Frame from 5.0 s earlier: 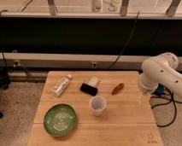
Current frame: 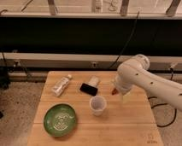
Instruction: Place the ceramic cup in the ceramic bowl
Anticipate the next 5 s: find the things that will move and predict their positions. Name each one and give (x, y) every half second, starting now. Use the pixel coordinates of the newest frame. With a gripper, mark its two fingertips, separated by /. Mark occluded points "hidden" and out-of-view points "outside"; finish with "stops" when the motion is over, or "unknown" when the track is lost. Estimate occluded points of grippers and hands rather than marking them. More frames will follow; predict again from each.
robot's right gripper: (121, 103)/(108, 85) (118, 103)/(105, 87) (116, 104)/(102, 89) (114, 105)/(99, 91) (113, 107)/(98, 92) (113, 107)/(97, 93) (112, 110)/(96, 96) (113, 112)/(96, 99) (114, 115)/(96, 102) (114, 118)/(96, 105) (111, 119)/(96, 108)

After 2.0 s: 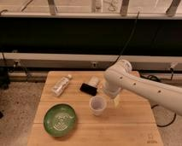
white cup: (98, 106) (98, 106) (98, 106) (98, 106) (98, 106) (98, 106) (98, 106) (96, 106) (94, 107) (92, 108) (88, 108)
robot's right gripper: (113, 107)/(98, 92) (113, 107)/(97, 93) (112, 110)/(96, 96) (113, 112)/(96, 99) (114, 115)/(96, 102) (114, 118)/(96, 105) (111, 119)/(96, 108) (105, 116)/(100, 113) (104, 115)/(101, 113) (99, 115)/(96, 112) (92, 115)/(89, 113)

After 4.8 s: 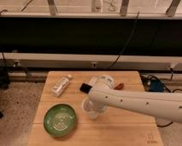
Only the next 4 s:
white cup: (91, 108) (85, 109) (82, 108) (77, 110) (69, 113) (63, 116) (60, 117) (59, 118) (59, 119)
robot's right gripper: (96, 115)/(92, 112) (91, 115)/(87, 113) (90, 114)/(86, 112) (83, 117)/(79, 115) (77, 119)/(73, 118) (73, 122)/(64, 120) (76, 124)/(60, 120) (69, 123)/(65, 122) (72, 124)/(62, 122)

